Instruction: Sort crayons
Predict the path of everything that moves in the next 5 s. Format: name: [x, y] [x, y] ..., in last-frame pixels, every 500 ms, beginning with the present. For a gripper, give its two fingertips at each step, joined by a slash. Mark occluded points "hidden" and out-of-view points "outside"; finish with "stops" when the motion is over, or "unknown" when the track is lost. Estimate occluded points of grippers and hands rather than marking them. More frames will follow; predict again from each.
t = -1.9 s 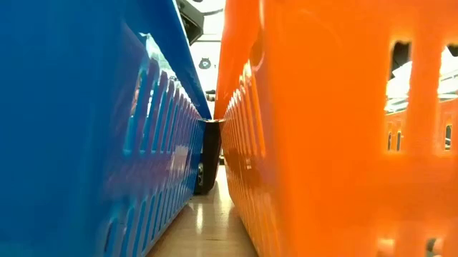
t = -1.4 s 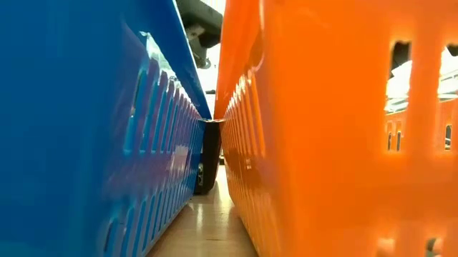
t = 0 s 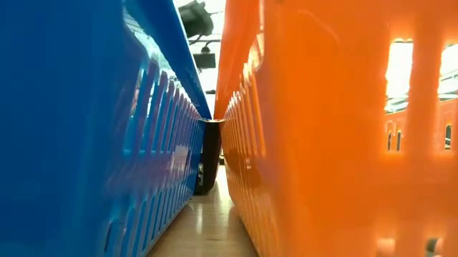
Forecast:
black robot gripper: [215, 66]/[215, 56] [214, 65]/[217, 61] [217, 57]/[220, 53] [196, 31]/[200, 26] outside outside outside outside outside outside outside

